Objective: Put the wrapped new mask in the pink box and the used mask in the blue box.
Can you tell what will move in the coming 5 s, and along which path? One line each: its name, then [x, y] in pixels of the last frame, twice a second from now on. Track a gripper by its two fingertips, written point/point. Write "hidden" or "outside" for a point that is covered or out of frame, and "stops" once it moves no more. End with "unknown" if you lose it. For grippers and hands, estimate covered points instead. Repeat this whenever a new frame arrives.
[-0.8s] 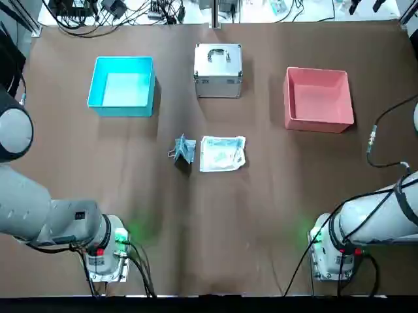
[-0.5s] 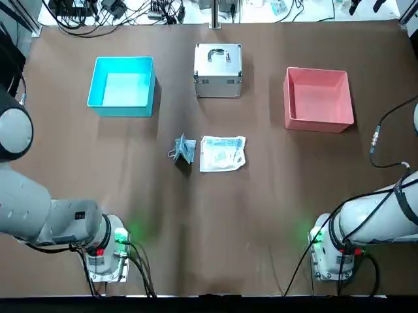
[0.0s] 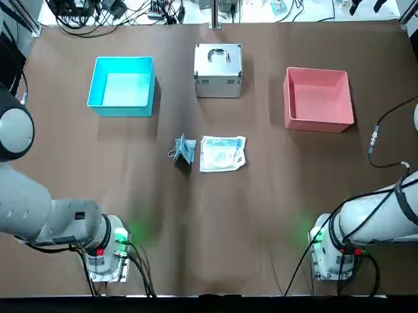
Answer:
crumpled blue mask: [184, 149] [184, 149] [184, 149] [184, 149] [184, 149] [184, 150] [183, 142] [175, 116] [155, 80] [138, 63] [131, 72]
left gripper: outside outside [147, 74]/[164, 74] [164, 111]/[182, 111] [170, 138]/[187, 138] [174, 153]/[185, 153] [178, 147]/[181, 147] [171, 120]/[174, 120] [149, 84]/[152, 84] [131, 66]/[133, 66] [123, 75]/[126, 75]
right gripper: [351, 14]/[376, 12] [331, 29]/[353, 26] [311, 45]/[331, 42] [293, 65]/[312, 66] [270, 84]/[289, 89] [249, 105]/[267, 113] [238, 128]/[254, 134] [236, 141]/[251, 146] [233, 146]/[247, 151] [232, 152]/[244, 154] [234, 152]/[240, 153]

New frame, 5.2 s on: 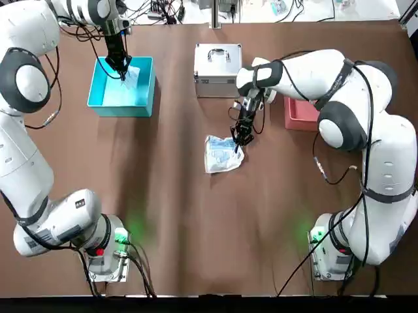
crumpled blue mask: [130, 77] [129, 85] [130, 96] stops
mask in white wrapper: [223, 155] [236, 143] [258, 116] [291, 84] [317, 78] [320, 96] [316, 102] stops
left gripper: [122, 80]/[125, 80] [121, 87]/[124, 87] [113, 79]/[127, 79] [98, 46]/[118, 47] [81, 22]/[104, 22] [74, 15]/[96, 15] outside outside outside outside outside
right gripper: [235, 152]/[238, 152] [250, 134]/[252, 134] [272, 106]/[274, 106] [305, 75]/[307, 75] [330, 71]/[332, 72] [331, 88]/[334, 88] [328, 93]/[337, 94] [332, 65]/[347, 66] [351, 23]/[369, 25] [362, 13]/[383, 13] [362, 5]/[386, 4]

